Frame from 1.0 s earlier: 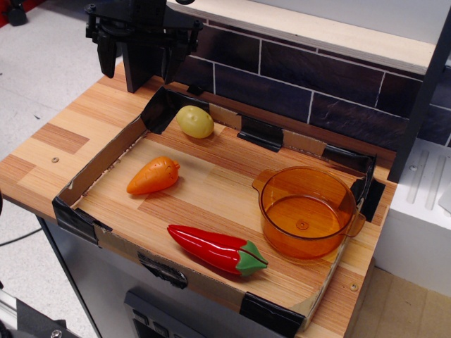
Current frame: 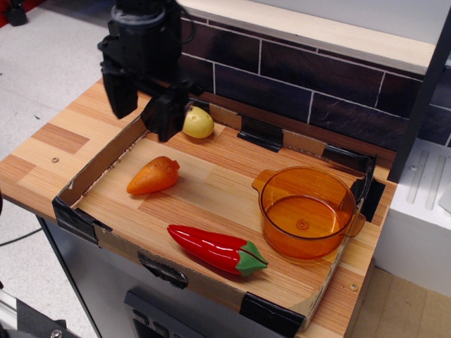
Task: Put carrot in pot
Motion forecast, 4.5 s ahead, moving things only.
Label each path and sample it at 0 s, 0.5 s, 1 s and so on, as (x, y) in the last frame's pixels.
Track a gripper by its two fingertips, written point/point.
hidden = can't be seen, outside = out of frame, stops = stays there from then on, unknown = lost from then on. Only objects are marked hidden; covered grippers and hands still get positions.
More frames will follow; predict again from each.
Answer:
orange toy carrot: (154, 176) (154, 176) (154, 176) (152, 173) (157, 155) (203, 146) (268, 157) (302, 176) (316, 201) (328, 221)
black robot gripper: (123, 116)/(167, 139) (131, 134)/(161, 169) (140, 156)/(171, 191) (148, 161)/(172, 187) (150, 146)/(179, 168) (193, 136)/(226, 159) (255, 146)/(290, 171) (270, 138)/(312, 164) (254, 116)/(306, 146) (242, 99)/(302, 131)

